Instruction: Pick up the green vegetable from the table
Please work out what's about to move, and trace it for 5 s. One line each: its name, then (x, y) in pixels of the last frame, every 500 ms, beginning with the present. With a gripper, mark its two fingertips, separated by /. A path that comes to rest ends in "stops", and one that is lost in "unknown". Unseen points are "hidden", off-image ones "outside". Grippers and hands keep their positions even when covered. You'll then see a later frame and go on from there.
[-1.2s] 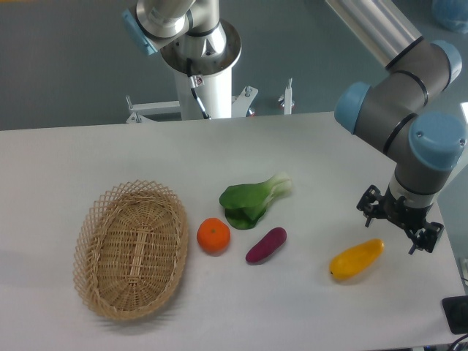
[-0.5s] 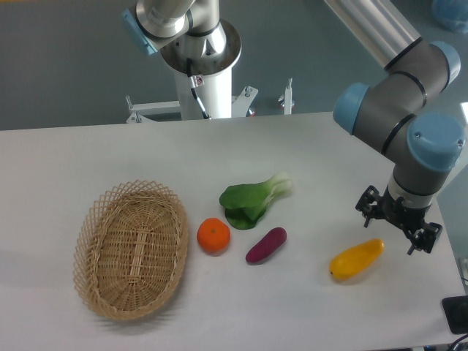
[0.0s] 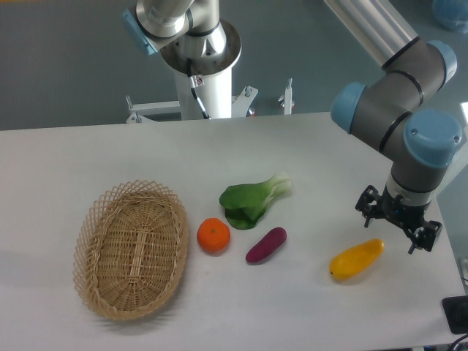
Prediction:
green bok choy: (253, 200) (253, 200) (253, 200) (253, 200) (253, 200) (253, 200) (253, 202) (259, 206) (282, 213) (320, 232) (350, 248)
gripper: (410, 249)/(369, 225) (385, 229)/(346, 205) (326, 212)/(294, 187) (298, 201)/(270, 175) (290, 195)/(263, 170) (288, 198)/(262, 174) (285, 195)/(267, 178) (281, 189)/(277, 186) (304, 186)/(300, 182) (349, 210)/(343, 206) (376, 229)/(370, 225)

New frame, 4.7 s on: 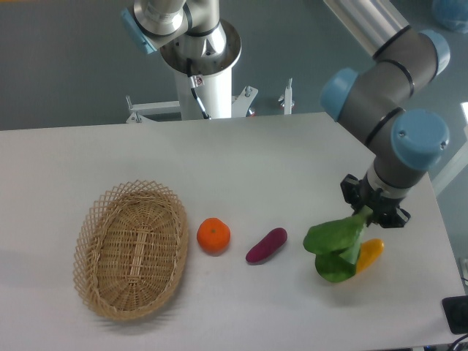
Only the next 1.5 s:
green bok choy: (339, 243) (359, 252) (371, 259) (372, 260)
gripper: (366, 220)/(360, 216) (385, 226)/(379, 222) (397, 234)/(391, 230) (398, 236)/(392, 232)

